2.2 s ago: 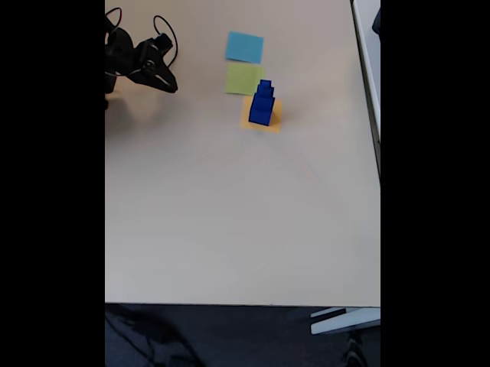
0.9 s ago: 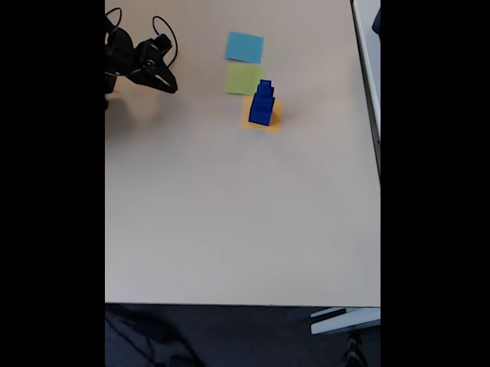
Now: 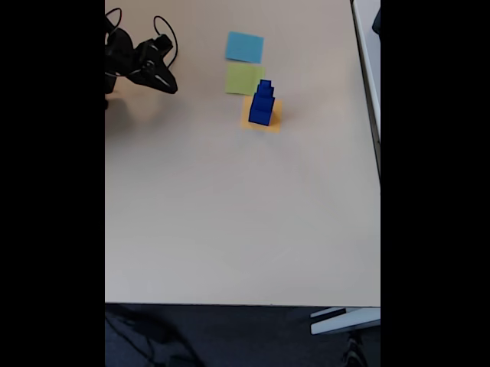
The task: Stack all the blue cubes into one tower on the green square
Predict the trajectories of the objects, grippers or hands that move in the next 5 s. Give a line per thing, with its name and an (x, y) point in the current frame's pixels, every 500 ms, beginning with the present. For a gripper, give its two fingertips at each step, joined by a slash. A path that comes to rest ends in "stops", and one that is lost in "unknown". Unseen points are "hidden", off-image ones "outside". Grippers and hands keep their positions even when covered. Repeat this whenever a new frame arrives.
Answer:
gripper: (173, 95)/(173, 95) (190, 83)/(190, 83) (193, 79)/(193, 80) (206, 74)/(206, 75) (234, 63)/(236, 67) (252, 64)/(254, 67) (260, 70)/(261, 75) (269, 70)/(272, 78) (268, 71)/(271, 79) (267, 73)/(270, 82) (267, 78)/(269, 89)

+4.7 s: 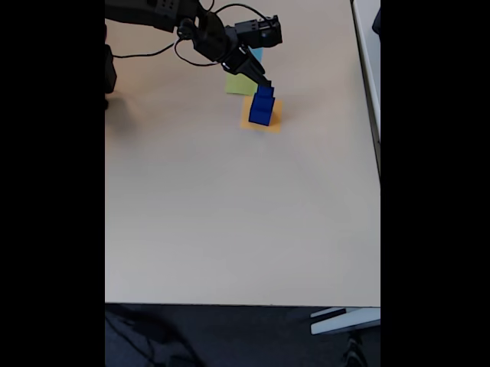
tiny blue cube: (266, 83) (266, 83) (266, 83) (266, 83) (266, 83) hidden hidden hidden hidden (243, 46) (243, 46)
gripper: (267, 75)/(270, 84) (270, 78)/(272, 90) (270, 79)/(272, 92) (267, 81)/(269, 93) (268, 80)/(269, 85) (268, 80)/(268, 82) (270, 64)/(271, 66) (261, 37)/(261, 39) (255, 32)/(255, 33) (248, 41)/(248, 43) (247, 43)/(247, 46)

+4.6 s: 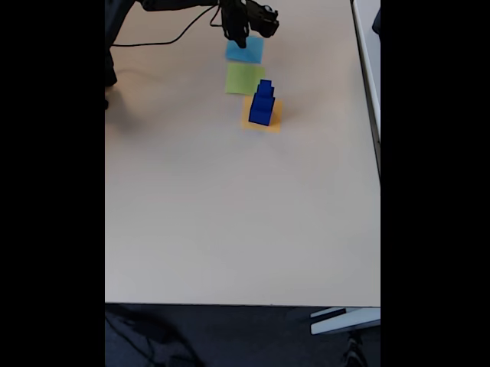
gripper: (247, 43)/(247, 45) (247, 43)/(247, 47) (254, 38)/(256, 47) (270, 34)/(274, 44) (269, 56)/(273, 75) (267, 64)/(271, 86) (265, 70)/(270, 92) (268, 78)/(273, 100) (270, 78)/(275, 98) (270, 78)/(273, 92) (267, 80)/(271, 93)

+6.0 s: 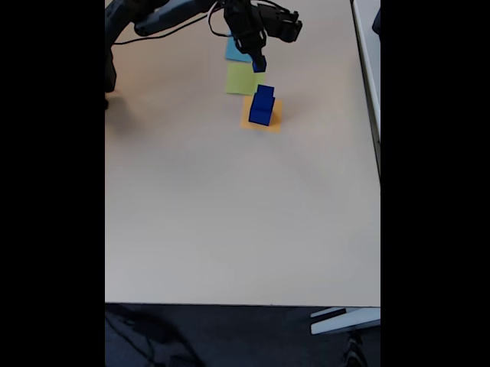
small blue cube: (259, 66) (257, 57) (257, 53) (252, 64) (250, 67) (247, 72) (246, 75) stops
gripper: (261, 62)/(262, 67) (260, 53)/(260, 59) (261, 49)/(261, 54) (256, 61)/(256, 67) (254, 62)/(254, 68) (250, 67)/(250, 72) (249, 70)/(249, 75) (250, 70)/(250, 76) (251, 69)/(251, 83) (266, 47)/(268, 63) (266, 59)/(270, 81)

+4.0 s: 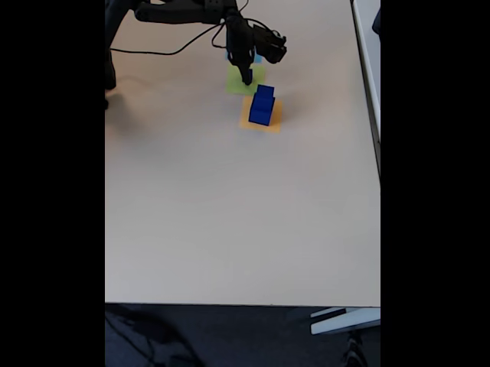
gripper: (251, 69)/(251, 83) (266, 47)/(268, 63) (266, 59)/(270, 81) (267, 50)/(271, 72) (259, 25)/(262, 48) (251, 28)/(252, 49) (248, 34)/(249, 55) (247, 36)/(250, 55) (246, 41)/(249, 58) (246, 41)/(248, 51) (246, 42)/(247, 49)

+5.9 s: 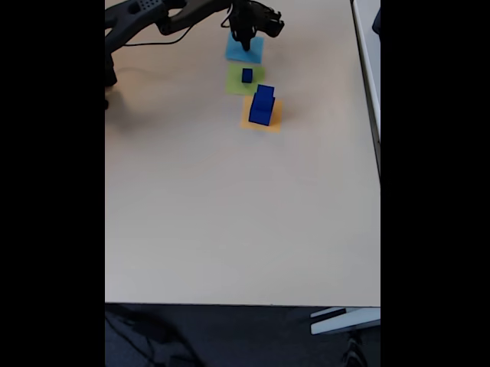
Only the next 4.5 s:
tiny blue cube: (246, 47) (258, 43) (253, 57) (251, 61) (250, 65) (248, 69) stops
gripper: (248, 47)/(248, 49) (260, 43)/(260, 44) (254, 56)/(255, 57) (253, 60)/(253, 62) (252, 65)/(253, 66) (251, 70)/(251, 71) stops

